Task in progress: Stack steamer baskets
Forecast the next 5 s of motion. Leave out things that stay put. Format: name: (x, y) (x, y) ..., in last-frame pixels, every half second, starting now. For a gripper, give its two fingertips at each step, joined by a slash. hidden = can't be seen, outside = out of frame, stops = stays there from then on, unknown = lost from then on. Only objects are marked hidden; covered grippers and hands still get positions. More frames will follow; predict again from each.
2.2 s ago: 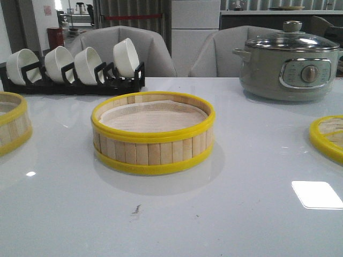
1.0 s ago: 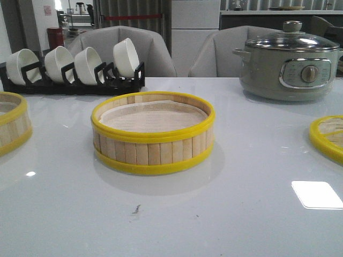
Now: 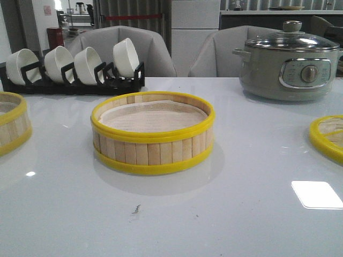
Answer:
left gripper: outside outside outside outside outside outside outside outside outside (22, 110)/(6, 103) (23, 127)/(13, 120)

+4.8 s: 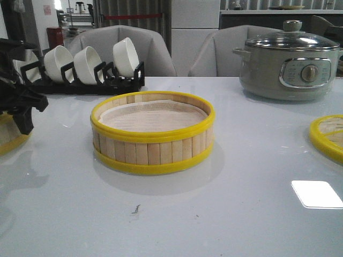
bamboo steamer basket with yellow rims: (13, 123) (10, 111) (102, 65) (135, 74) (152, 99) stops
left gripper: (26, 134)/(15, 126) (19, 116)/(10, 109) (159, 64)/(147, 56) (201, 82)/(188, 74) (216, 118)/(203, 110) (213, 111)/(202, 104) (214, 104)/(195, 95) (216, 98)/(187, 85) outside outside outside

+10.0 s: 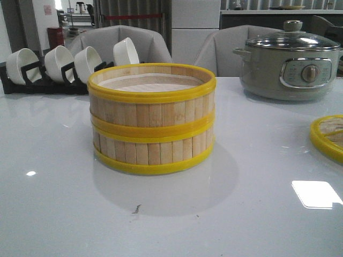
woven steamer lid with yellow rim: (327, 139) (327, 139) (327, 139) (328, 139) (322, 130) (285, 81) (248, 33) (184, 60) (150, 75) stops
right gripper: outside outside outside outside outside outside (241, 9)/(258, 9) (176, 38)/(192, 37) (141, 54)/(157, 52) (139, 55)/(156, 52) (141, 15)/(166, 14)

